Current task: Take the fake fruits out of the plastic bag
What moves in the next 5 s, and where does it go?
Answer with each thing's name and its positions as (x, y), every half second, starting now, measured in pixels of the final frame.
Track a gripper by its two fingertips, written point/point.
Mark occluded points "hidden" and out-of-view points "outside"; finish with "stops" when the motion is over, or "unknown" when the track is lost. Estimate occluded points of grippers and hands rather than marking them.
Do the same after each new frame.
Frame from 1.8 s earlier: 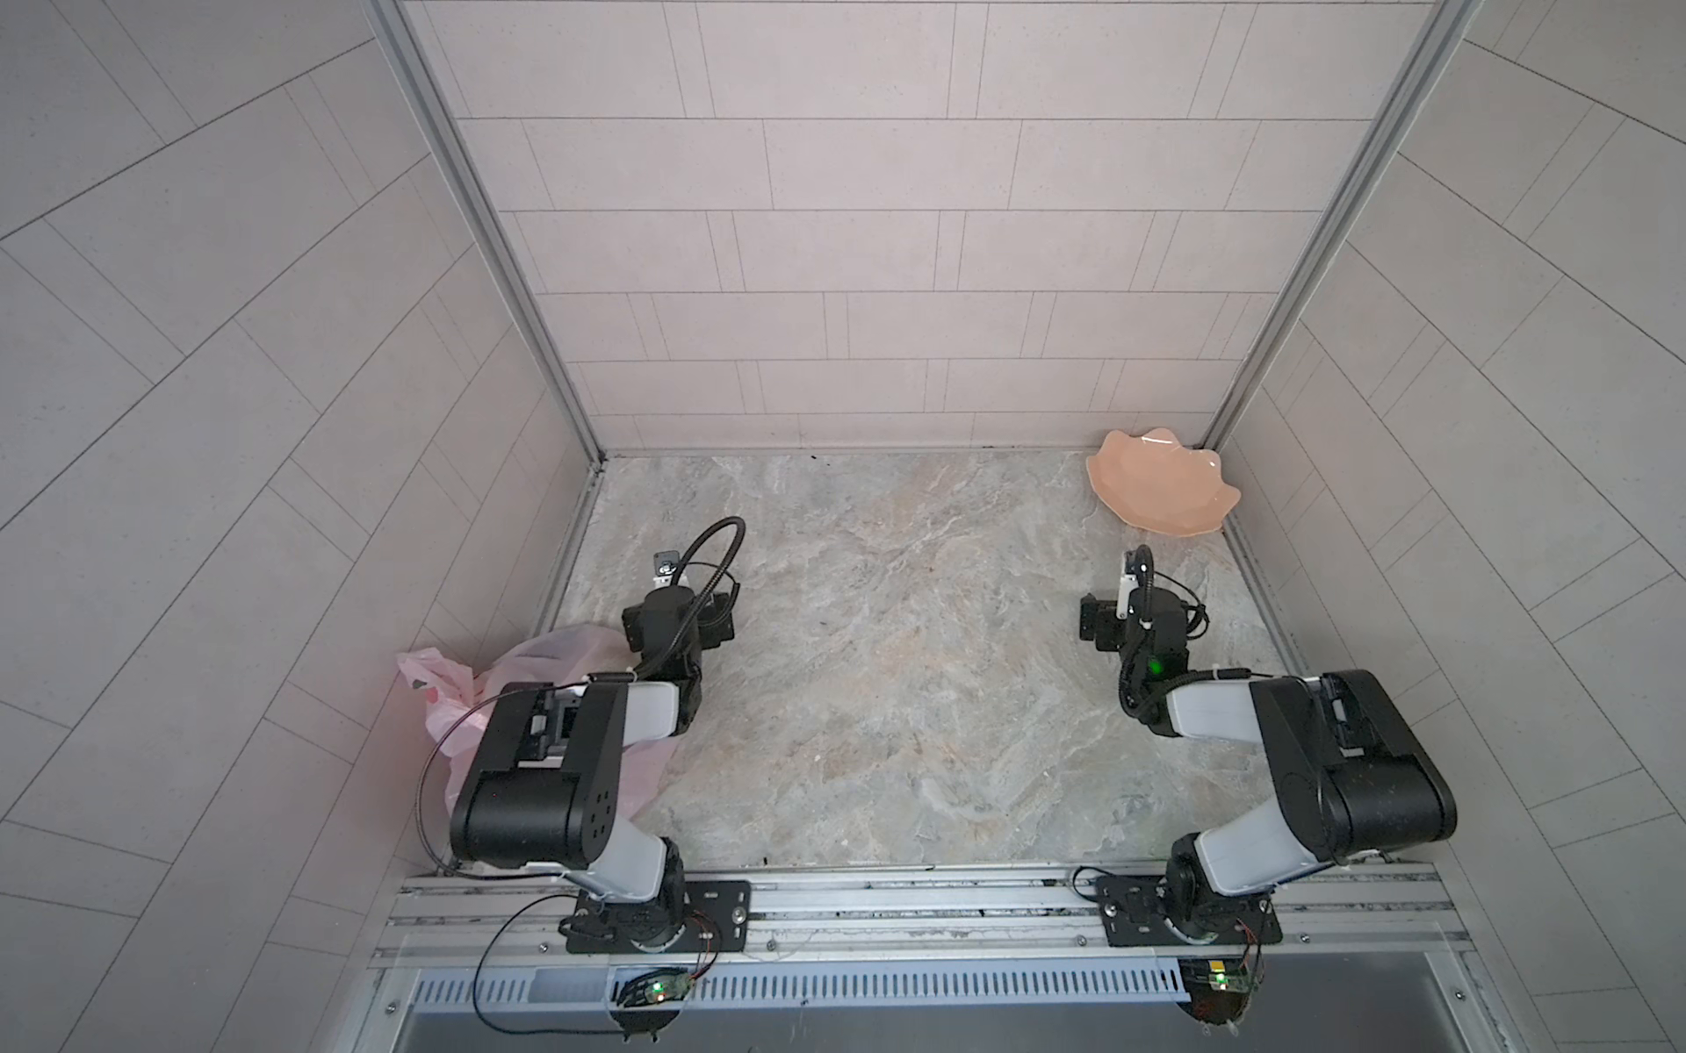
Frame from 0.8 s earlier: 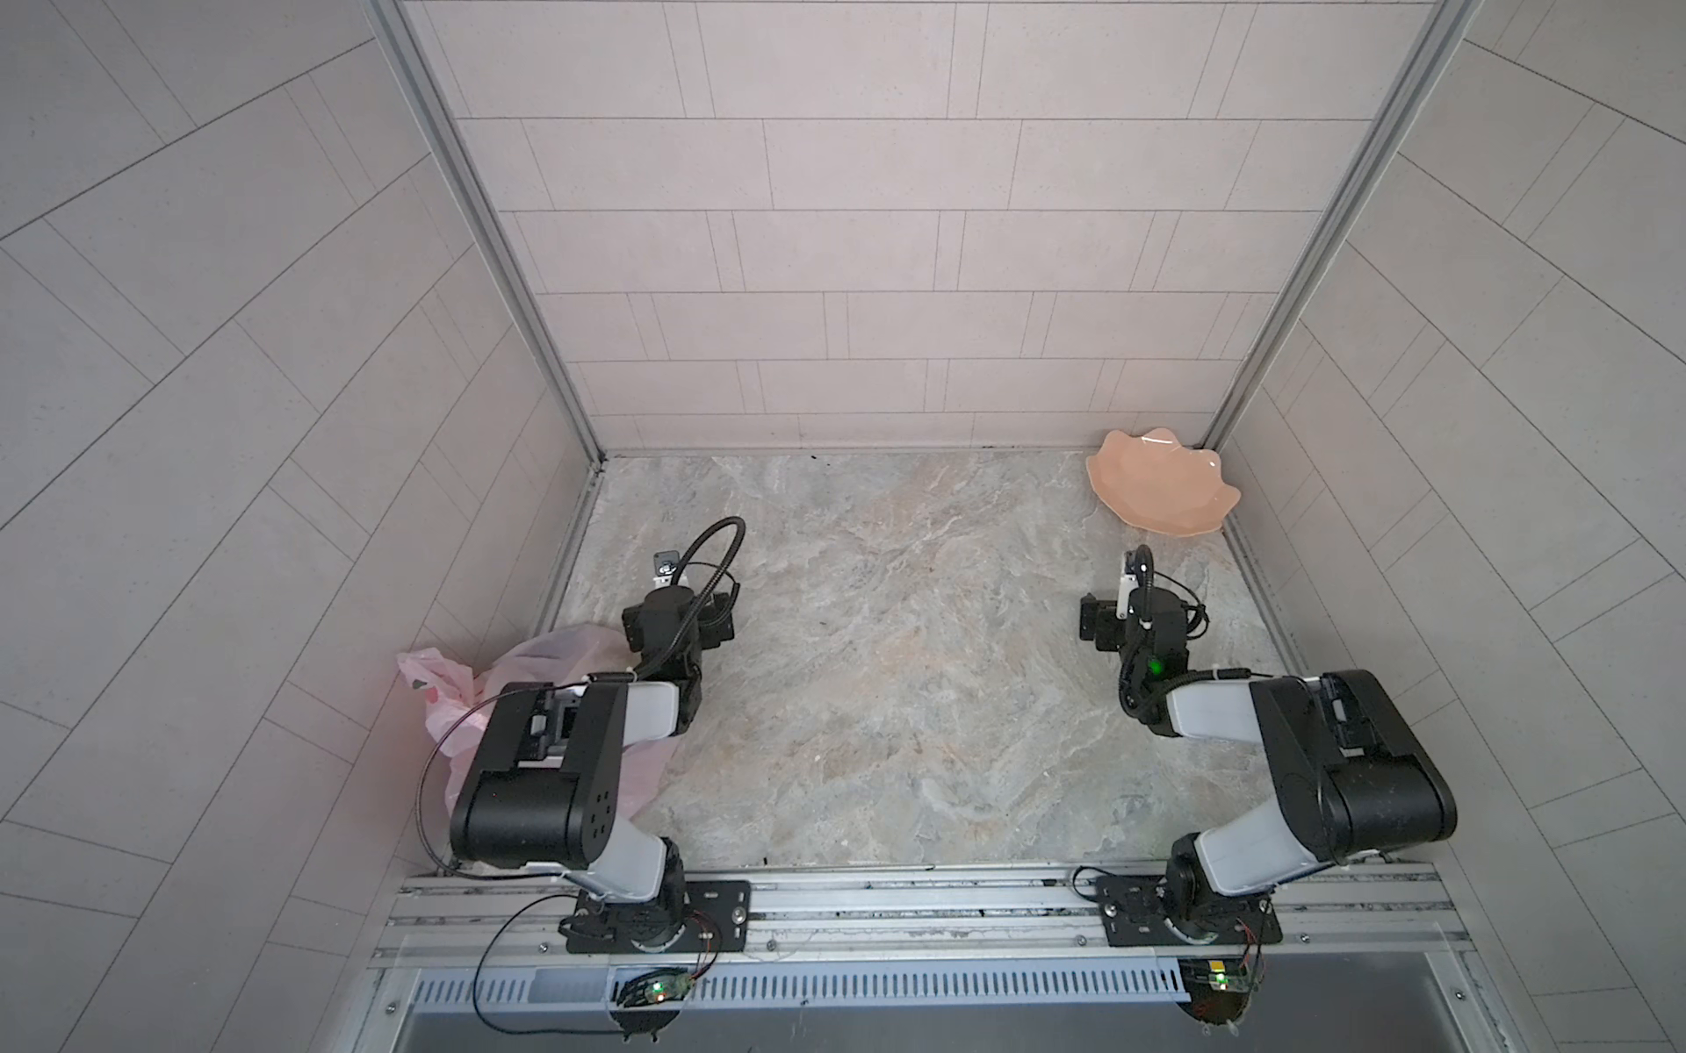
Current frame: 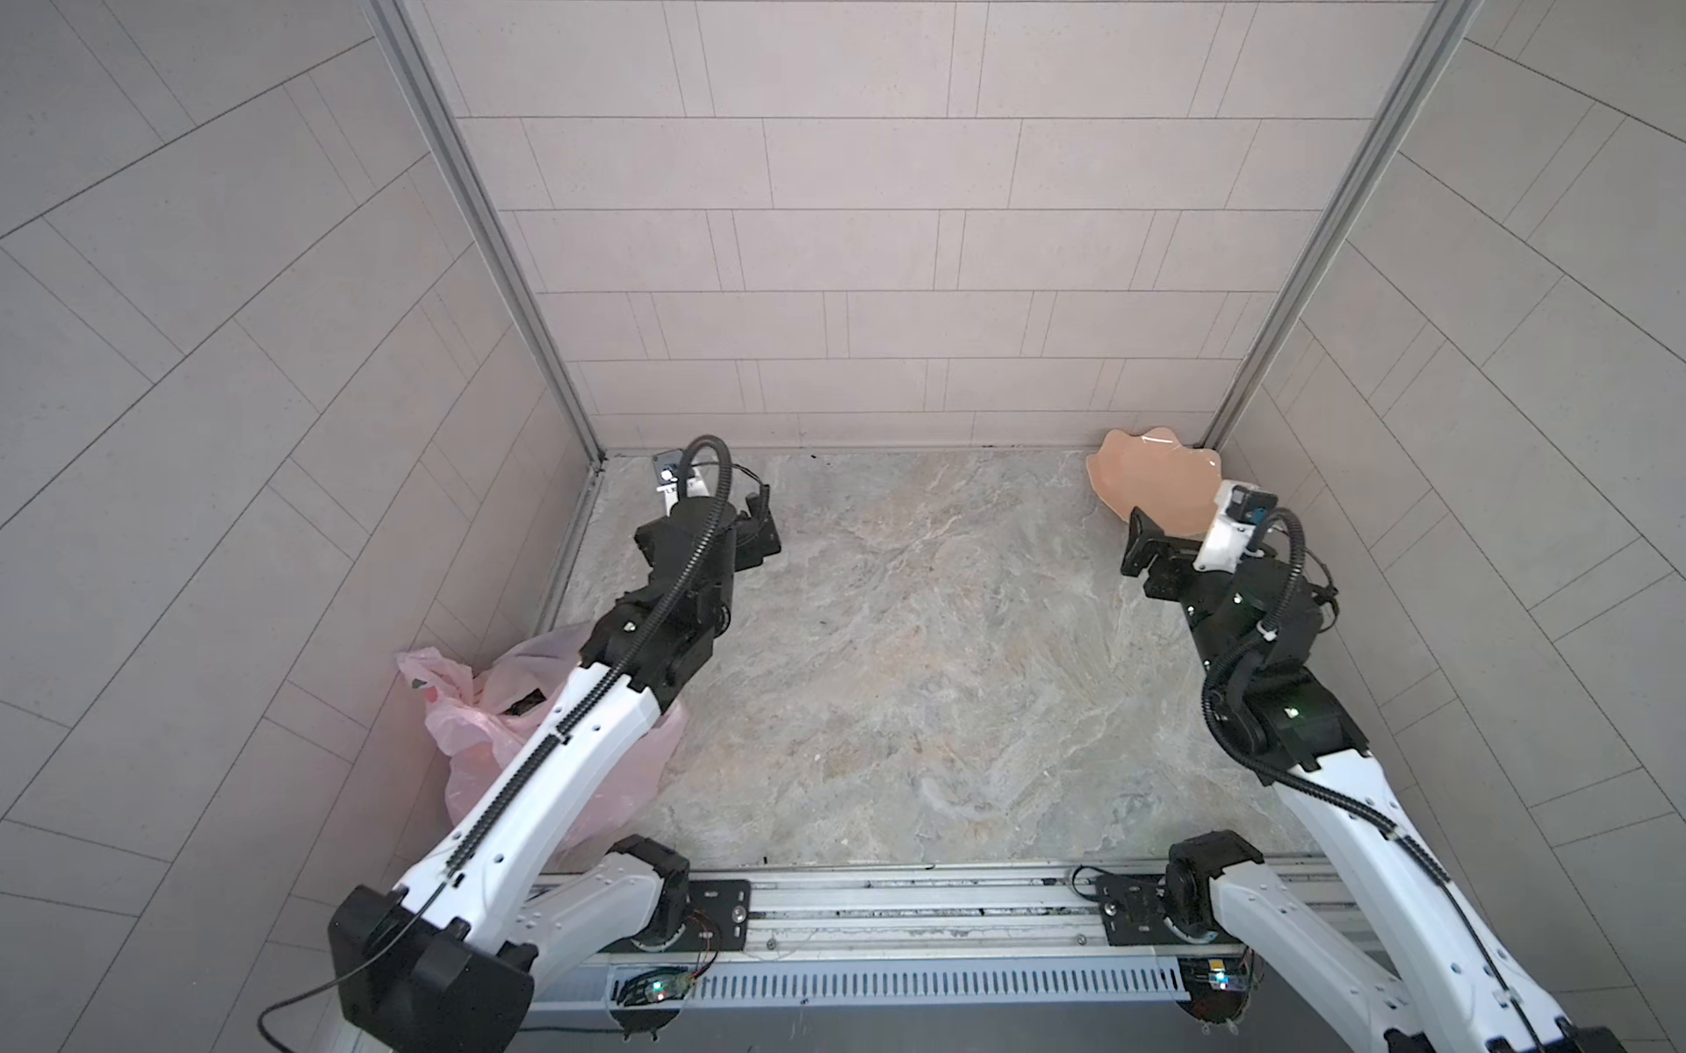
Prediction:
pink plastic bag of fake fruits: (548, 737) (548, 737) (548, 737) (560, 730) (638, 693) (753, 649) (825, 648) (843, 655) (843, 655) (846, 646) (858, 646)
left gripper: (727, 495)/(767, 490) (597, 605)/(639, 597) (549, 644)/(582, 641) (562, 634)/(579, 634) (670, 590)/(681, 590) (814, 552)/(825, 552) (868, 570)/(879, 570) (857, 590)/(867, 590) (860, 592)/(871, 592) (822, 591)/(831, 594) (764, 632)/(772, 639)
right gripper: (1133, 511)/(1159, 526) (1112, 576)/(1143, 586) (1097, 601)/(1127, 611) (1095, 615)/(1124, 624) (1092, 619)/(1120, 625) (1077, 619)/(1104, 623) (1008, 627)/(1035, 629) (937, 636)/(963, 636) (906, 633)/(917, 616) (912, 608)/(917, 594) (967, 616)/(971, 608)

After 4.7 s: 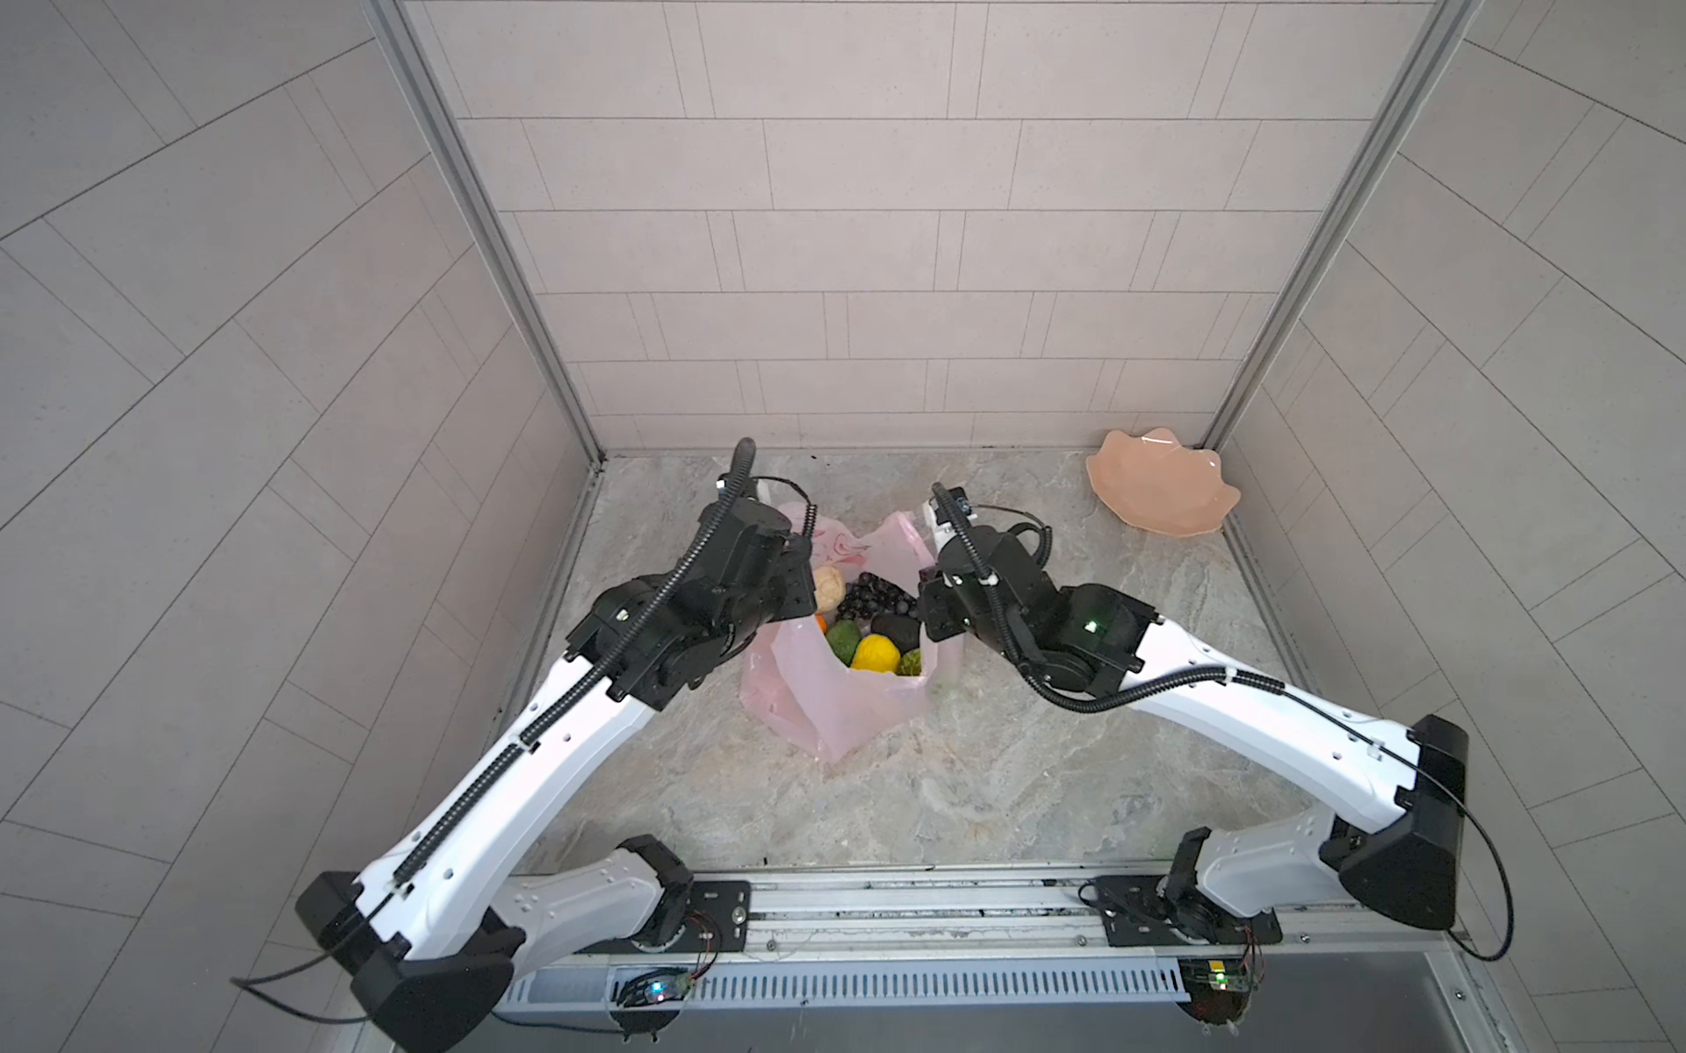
left gripper: (796, 590)/(804, 595) (743, 661)/(751, 669) (719, 654)/(729, 669) (791, 639)/(804, 657) (864, 627)/(881, 645) (872, 621)/(890, 637) (792, 610)/(804, 621) (775, 639)/(782, 648) (804, 665)/(809, 676) stops
right gripper: (925, 592)/(930, 584) (996, 632)/(998, 624) (983, 621)/(985, 613) (969, 617)/(972, 609) (963, 616)/(965, 608) (967, 617)/(970, 610) (1001, 575)/(1004, 567) (1003, 574)/(1007, 566) (986, 596)/(1005, 583) (941, 638)/(952, 625) (925, 669)/(930, 656)

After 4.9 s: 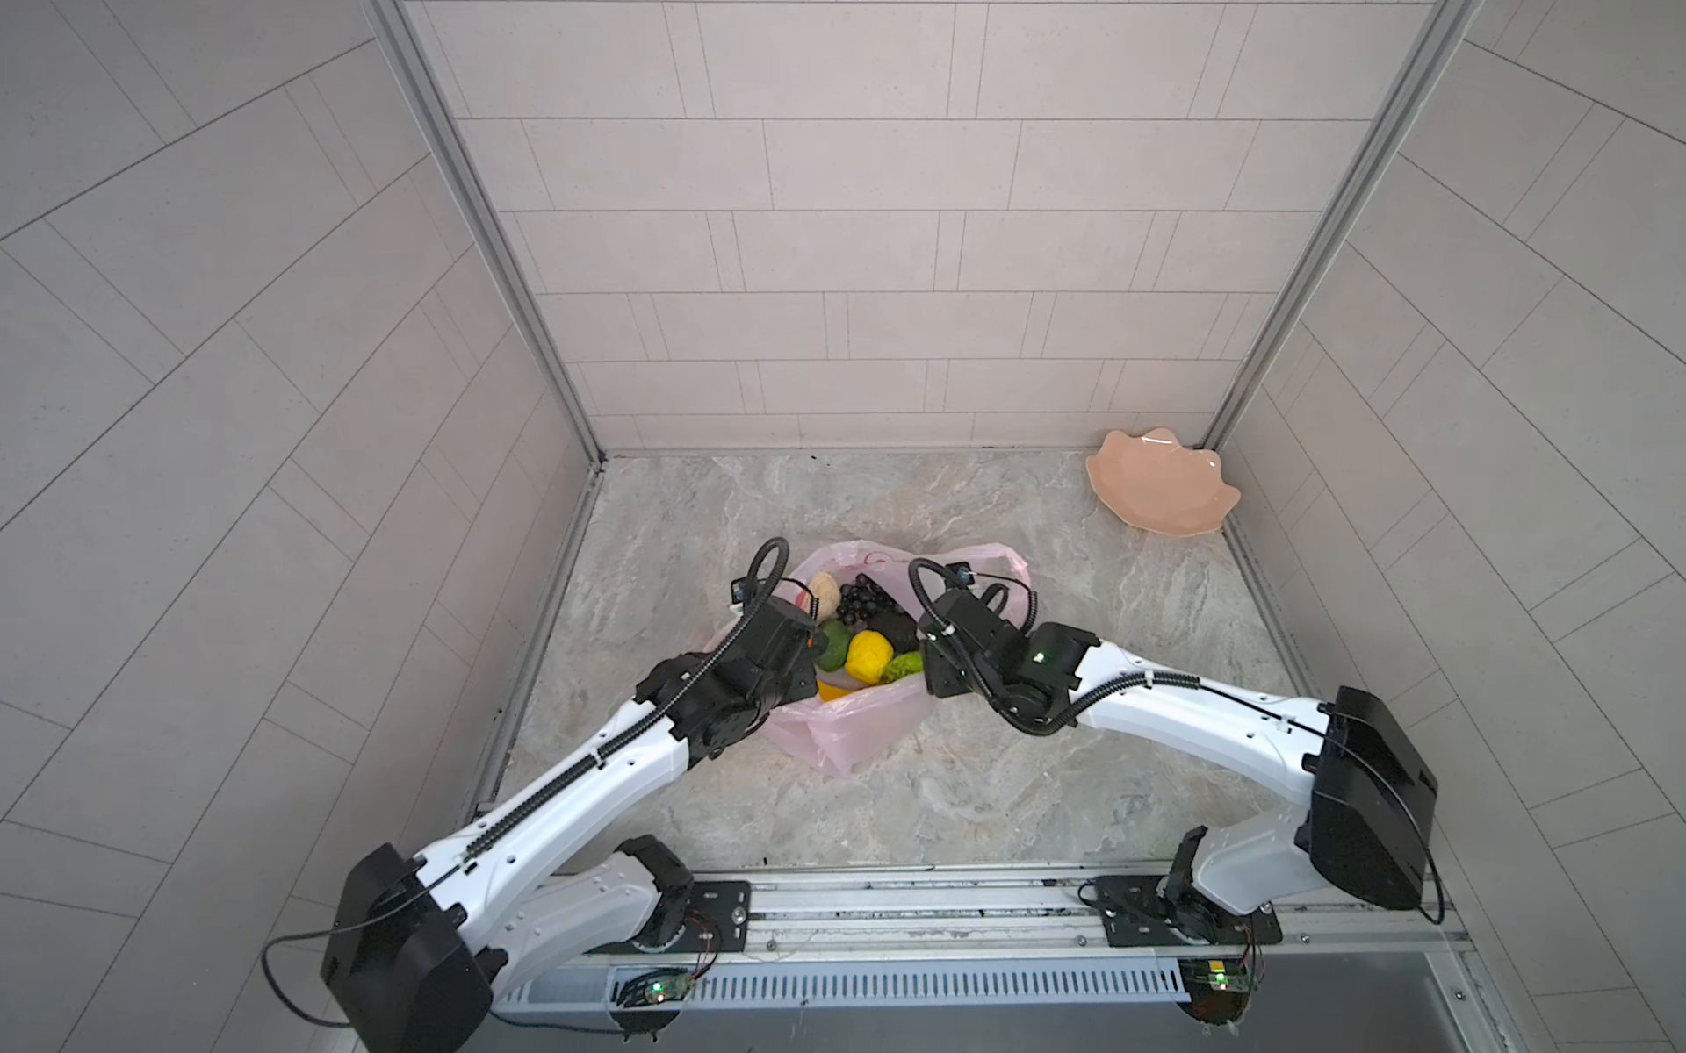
pink plastic bag of fake fruits: (864, 650) (865, 651) (866, 652) (866, 651) (863, 637) (860, 622) (851, 620) (841, 621) (854, 616) stops
left gripper: (804, 677)/(811, 687) (800, 682)/(808, 693) (796, 688)/(804, 698) (789, 687)/(796, 698) (757, 650)/(763, 659) (725, 613)/(731, 621) (721, 591)/(726, 599) (727, 575)/(732, 583) (722, 616)/(727, 624) (739, 631)/(745, 639) (752, 638)/(757, 646)
right gripper: (927, 677)/(933, 663) (917, 648)/(924, 636) (907, 620)/(916, 609) (901, 596)/(912, 585) (923, 580)/(931, 571) (945, 565)/(951, 557) (925, 568)/(931, 560) (890, 578)/(895, 571) (918, 540)/(924, 532) (910, 536)/(915, 527) (903, 572)/(914, 557)

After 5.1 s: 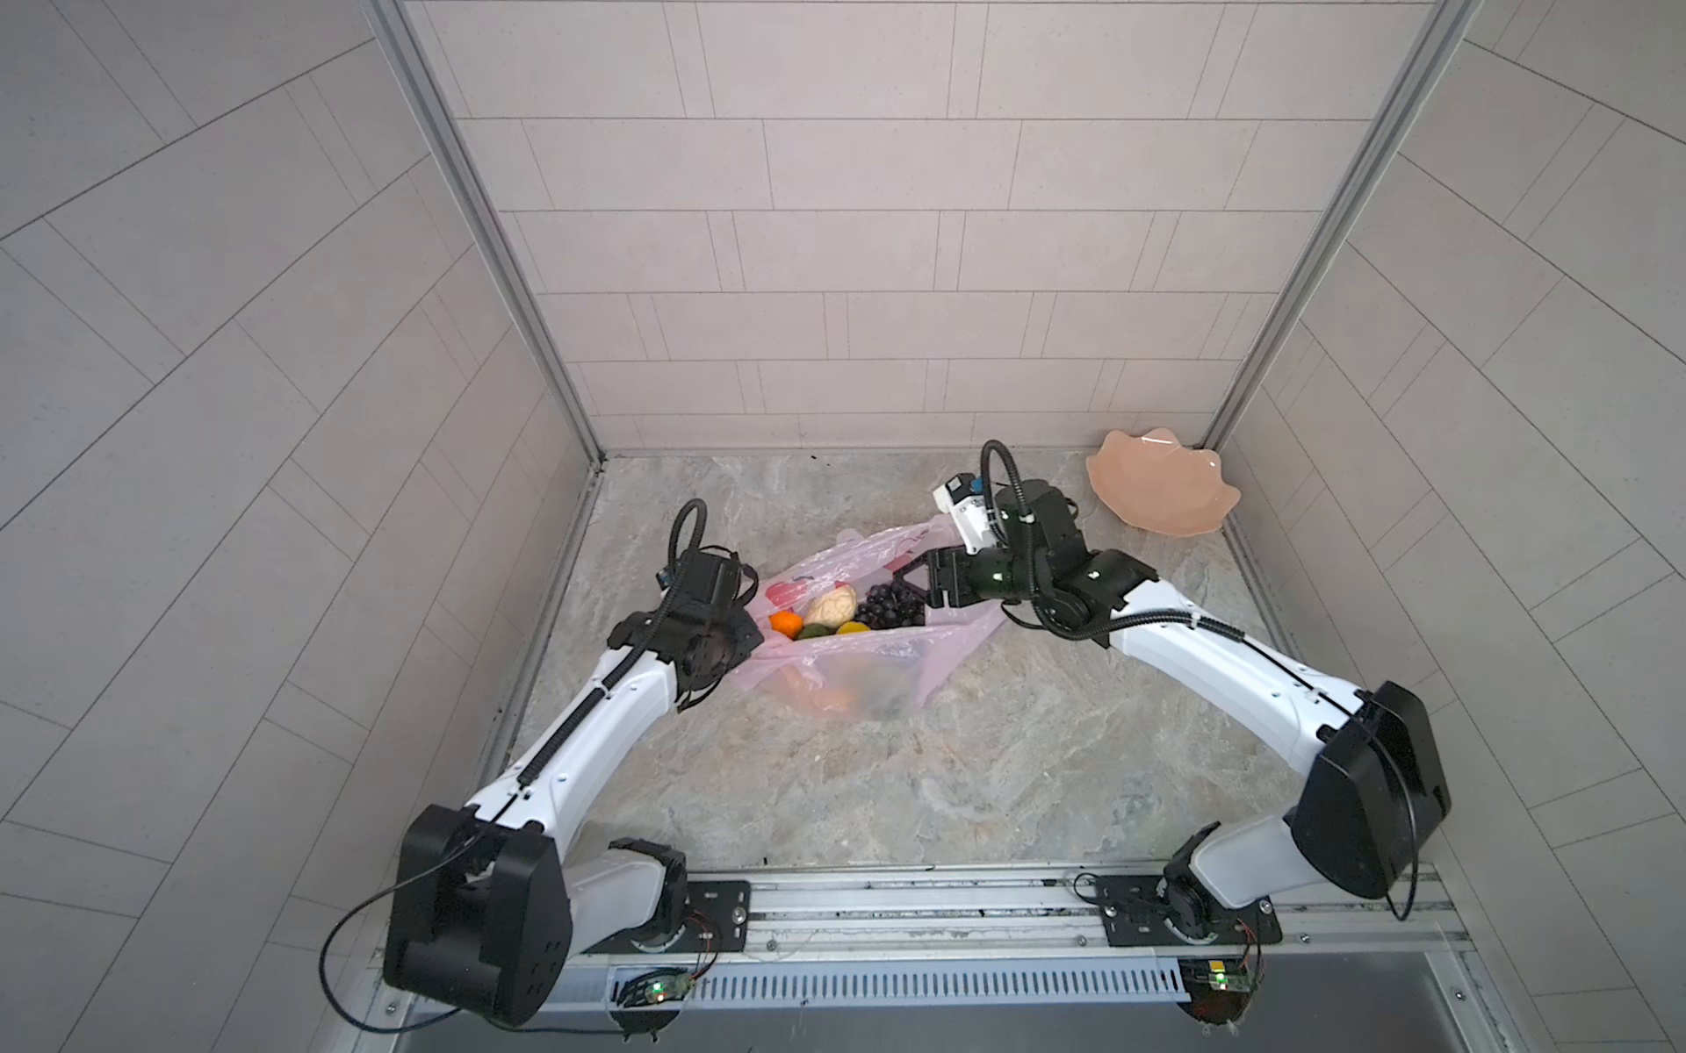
pink plastic bag of fake fruits: (861, 621) (861, 624) (862, 627) (869, 631) (876, 635) (890, 637) (916, 634) (925, 627) (925, 627) (921, 627) (888, 623)
left gripper: (751, 637)/(756, 645) (754, 647)/(759, 655) (756, 657)/(762, 665) (758, 667)/(764, 675) (760, 678)/(765, 685) (769, 680)/(775, 688) (796, 666)/(801, 674) (816, 655)/(821, 663) (814, 653)/(819, 661) (812, 655)/(817, 663) (778, 655)/(783, 663)
right gripper: (896, 579)/(909, 563) (927, 606)/(937, 589) (954, 630)/(962, 611) (958, 632)/(966, 617) (962, 635)/(970, 623) (977, 641)/(988, 630) (984, 663)/(1003, 650) (965, 687)/(985, 673) (983, 671)/(1004, 660) (949, 655)/(963, 640) (916, 621)/(926, 605)

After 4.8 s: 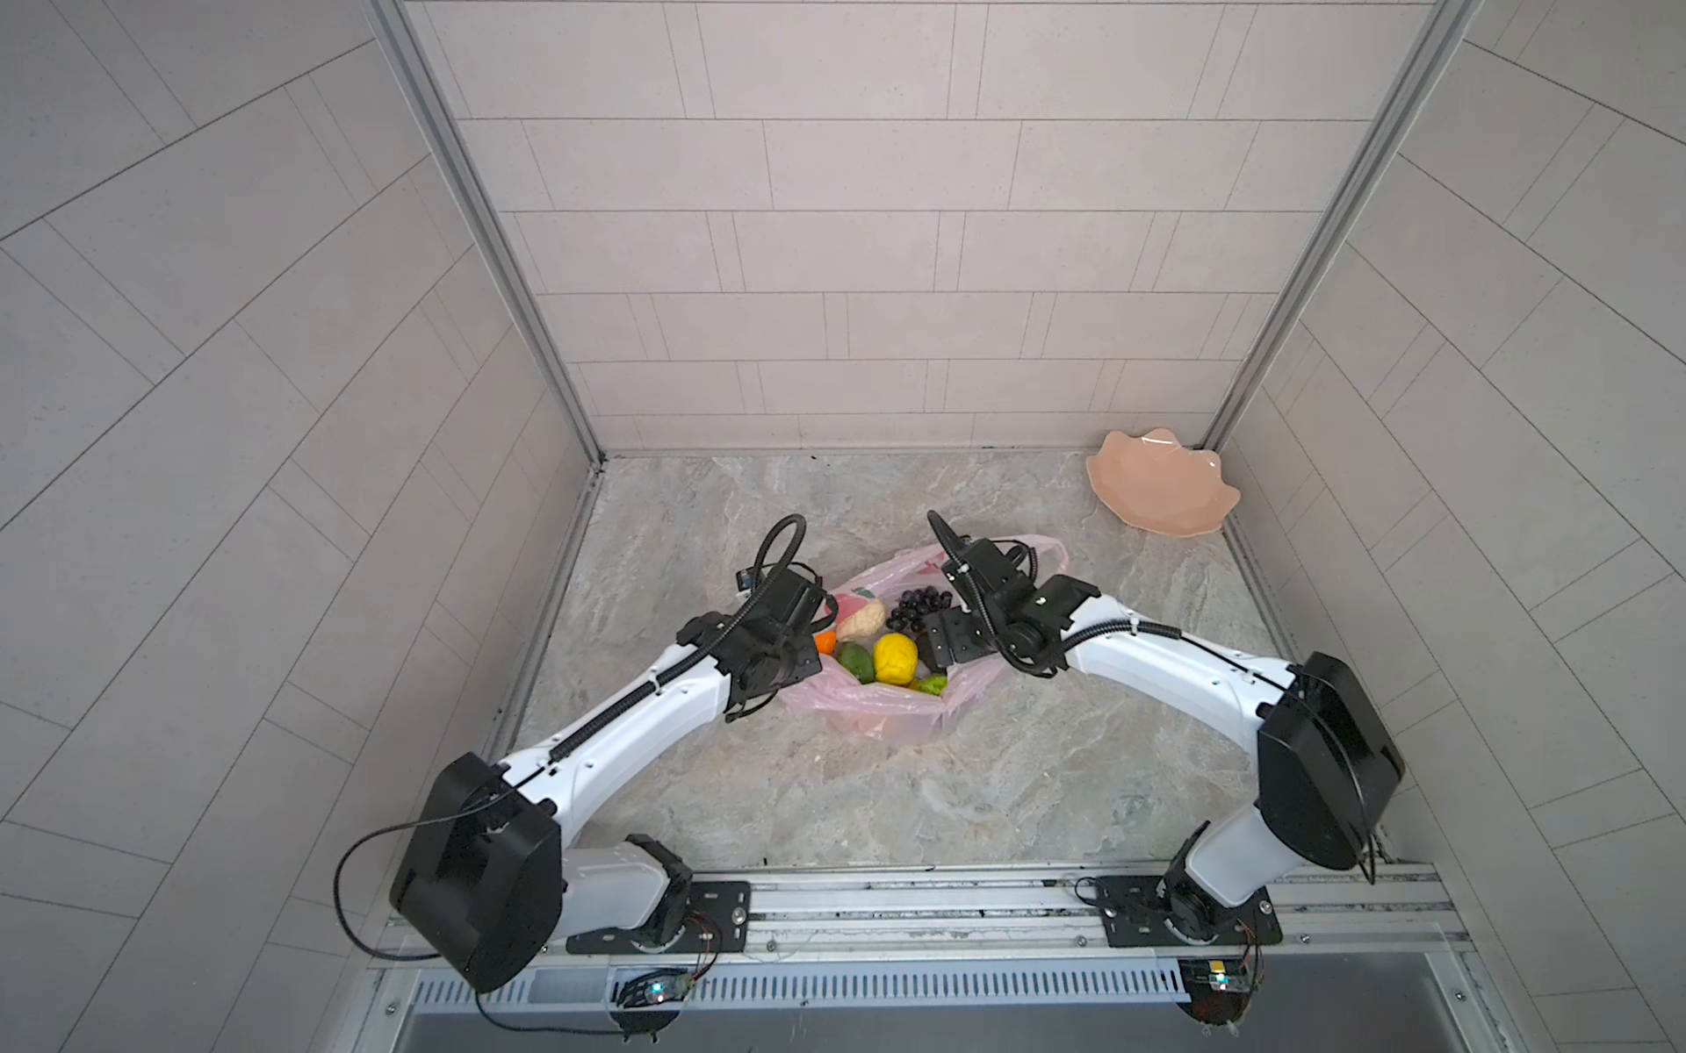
pink plastic bag of fake fruits: (914, 629) (835, 609) (782, 597) (782, 598) (813, 608) (817, 616) (830, 623) (827, 627) (800, 604) (790, 589) (800, 588)
left gripper: (809, 661)/(814, 669) (717, 644)/(722, 652) (655, 634)/(660, 642) (663, 644)/(668, 651) (727, 674)/(732, 682) (756, 696)/(761, 704) (769, 698)/(774, 706) (748, 698)/(753, 706) (718, 675)/(723, 683) (715, 661)/(720, 669) (725, 661)/(730, 669)
right gripper: (925, 642)/(935, 624) (900, 578)/(907, 566) (883, 529)/(889, 521) (879, 510)/(885, 502) (873, 531)/(882, 518) (850, 589)/(864, 569) (891, 647)/(900, 634) (899, 665)/(905, 655) (857, 625)/(863, 615) (896, 590)/(904, 577) (988, 574)/(1001, 556)

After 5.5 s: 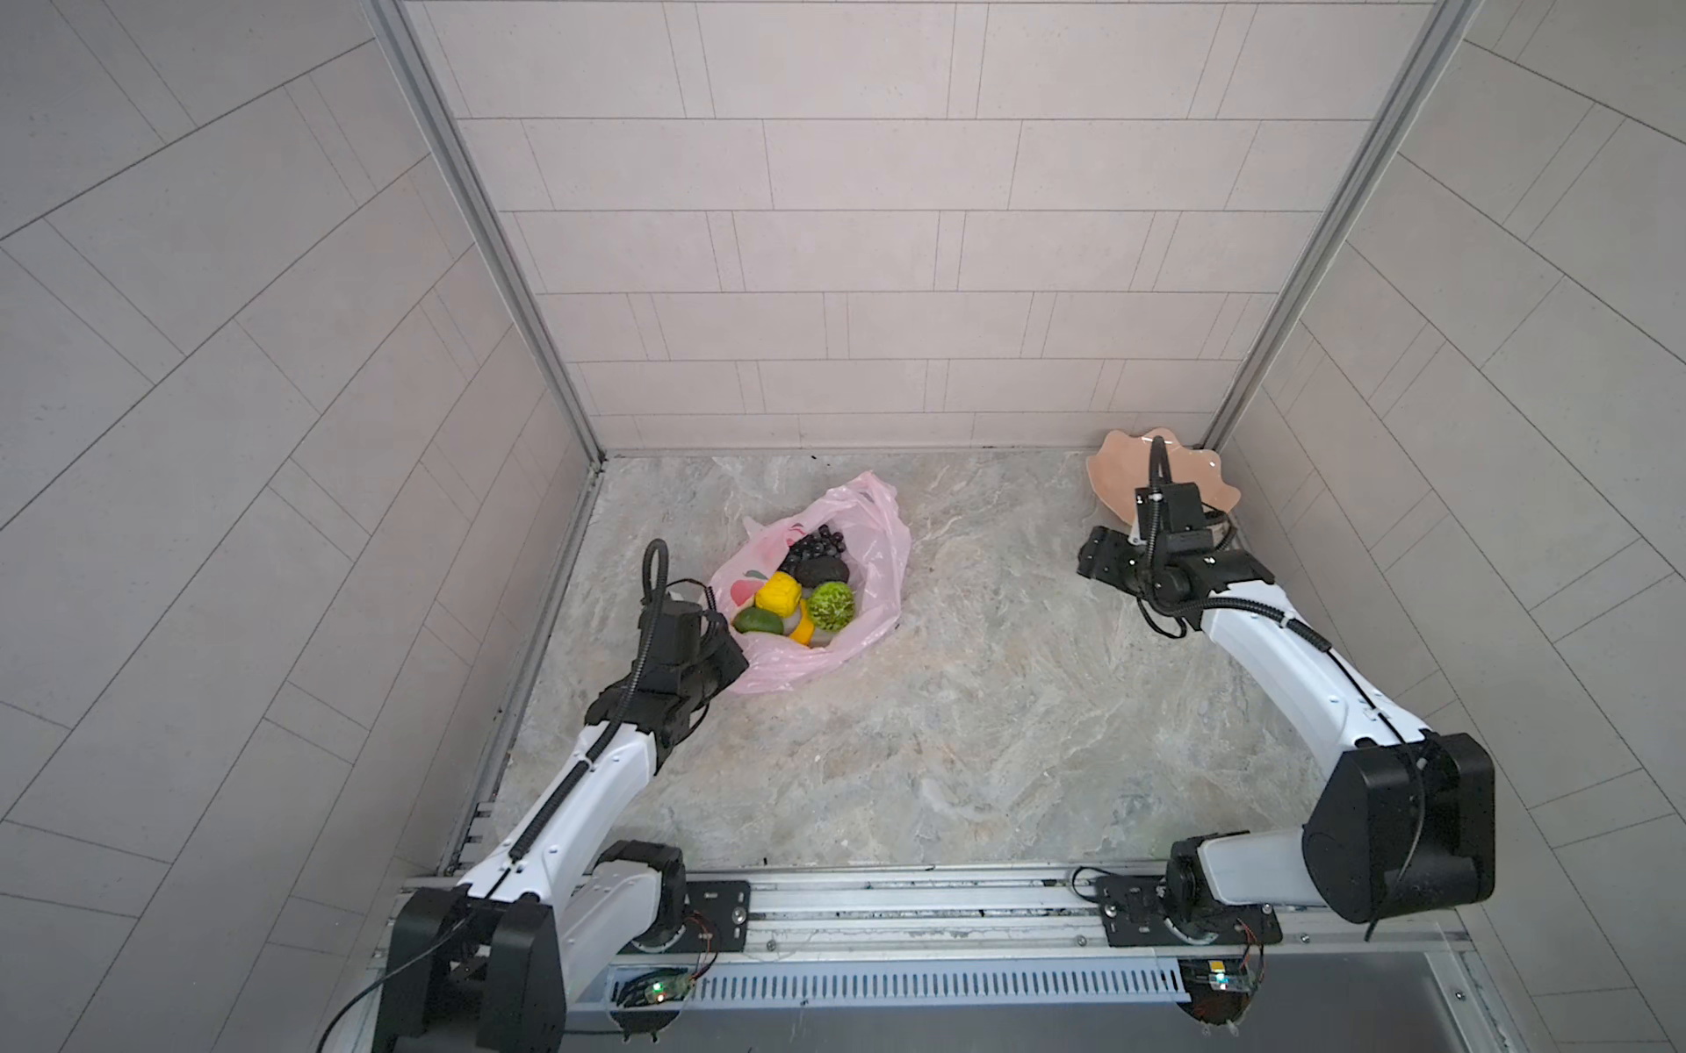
peach scalloped bowl: (1162, 484) (1162, 484) (1162, 484) (1152, 477) (1124, 476) (1080, 506) (1030, 592) (982, 682) (954, 696) (941, 703) (943, 708)
right gripper: (1080, 558)/(1099, 534) (1117, 537)/(1129, 520) (1154, 516)/(1159, 505) (1146, 514)/(1152, 503) (1141, 513)/(1146, 503) (1113, 551)/(1120, 541) (1080, 628)/(1088, 617) (1045, 703)/(1053, 693) (1019, 711)/(1027, 701) (1010, 694)/(1021, 680) (1017, 648)/(1035, 627)

